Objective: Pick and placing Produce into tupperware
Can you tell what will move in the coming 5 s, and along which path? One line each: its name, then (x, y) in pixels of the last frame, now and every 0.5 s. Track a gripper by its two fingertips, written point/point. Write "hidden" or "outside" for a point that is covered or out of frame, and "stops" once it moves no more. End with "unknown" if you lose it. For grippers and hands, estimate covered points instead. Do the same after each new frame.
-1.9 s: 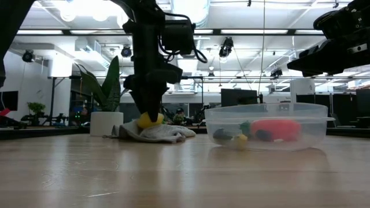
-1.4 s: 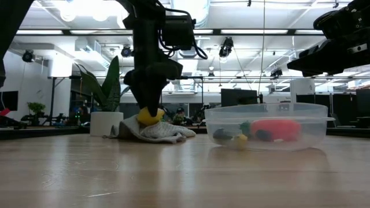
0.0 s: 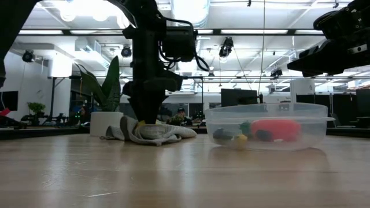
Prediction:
yellow lemon: (149, 129) (149, 128) (149, 128) (149, 128) (150, 128) (150, 128) (150, 128) (150, 128) (153, 128) stops
robot's left gripper: (146, 127)/(151, 128) (151, 123)/(159, 124) (149, 121)/(159, 122) (148, 118)/(158, 119) (149, 117)/(159, 119) (148, 121)/(156, 123) (152, 122)/(158, 123) (151, 123)/(157, 123) (155, 123)/(160, 124) (161, 125)/(167, 123) (158, 127)/(164, 126)

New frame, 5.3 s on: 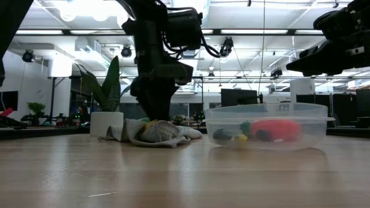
robot's left gripper: (159, 125)/(165, 125) (166, 117)/(169, 116) (166, 117)/(168, 116) (161, 120)/(168, 118) (158, 124)/(166, 123) (158, 135)/(166, 136) (164, 126)/(172, 126) (163, 128)/(170, 128) (167, 123)/(171, 123) (179, 108)/(180, 108) (177, 62)/(178, 62)

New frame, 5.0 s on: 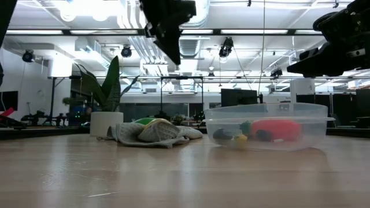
green toy vegetable: (148, 126) (148, 126) (148, 126) (148, 126) (148, 126) (148, 126) (150, 125) (158, 113) (184, 86) (215, 87) (239, 93)
robot's left gripper: (177, 62)/(178, 62) (168, 63)/(176, 63) (148, 82)/(161, 82) (144, 106)/(156, 107) (145, 123)/(156, 126) (144, 122)/(155, 127) (146, 128)/(153, 131) (144, 119)/(150, 122) (180, 88)/(188, 86) (216, 71)/(226, 66) (232, 98)/(243, 93)

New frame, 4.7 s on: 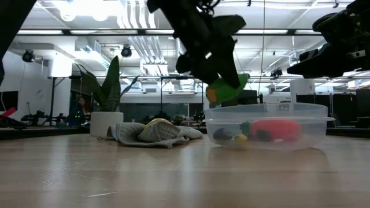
green toy vegetable: (227, 88) (247, 96) (245, 101) (245, 108) (252, 126) stops
small dark fruit: (264, 135) (260, 135) (260, 135) (266, 135) (291, 136) stops
robot's left gripper: (223, 86)/(233, 81) (241, 97)/(252, 92) (237, 103)/(249, 98) (236, 105)/(250, 99) (235, 88)/(251, 79) outside (123, 0)/outside (115, 1)/outside (115, 0)/outside (115, 2)/outside (116, 3)/outside
robot's right gripper: (288, 72)/(288, 72) (288, 72)/(288, 72) (288, 72)/(288, 72) (288, 72)/(288, 72) (288, 72)/(288, 72) (288, 70)/(288, 70) (276, 43)/(275, 44) (226, 68)/(231, 70) (185, 98)/(189, 101) (166, 110)/(171, 113) (166, 121)/(171, 121)

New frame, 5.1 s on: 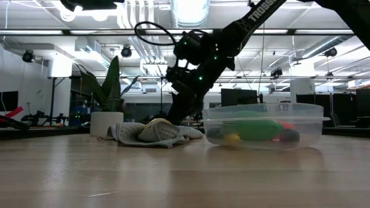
yellow lemon: (158, 129) (159, 129) (161, 129) (162, 129) (165, 128) (171, 128) (166, 127) (165, 127) (164, 127) (164, 129) (165, 132)
grey towel: (153, 134) (154, 134) (155, 133) (156, 133) (158, 130) (162, 129) (160, 126) (161, 124) (160, 118) (170, 121) (180, 124)
robot's right gripper: (167, 123)/(171, 123) (158, 120)/(162, 121) (159, 130)/(164, 130) (165, 132)/(166, 132) (165, 119)/(165, 119) (171, 118)/(171, 118) (164, 109)/(164, 109) (166, 106)/(166, 106) (166, 93)/(166, 93) (171, 97)/(171, 97) (189, 107)/(189, 107)

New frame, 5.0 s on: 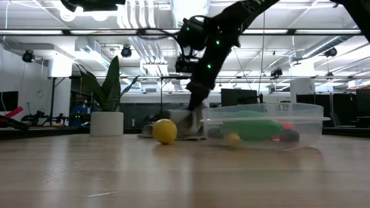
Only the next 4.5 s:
yellow lemon: (165, 132) (142, 131) (162, 130) (159, 131) (147, 131) (138, 131) (157, 130) (153, 131) (149, 131) (138, 132)
grey towel: (180, 124) (200, 128) (204, 128) stops
robot's right gripper: (189, 107)/(189, 107) (216, 121)/(216, 120) (211, 113)/(212, 111) (189, 81)/(189, 84) (176, 72)/(168, 77) (155, 87)/(149, 89) (149, 91)/(144, 93) (153, 96)/(148, 97) (157, 105)/(152, 106) (152, 111)/(147, 111)

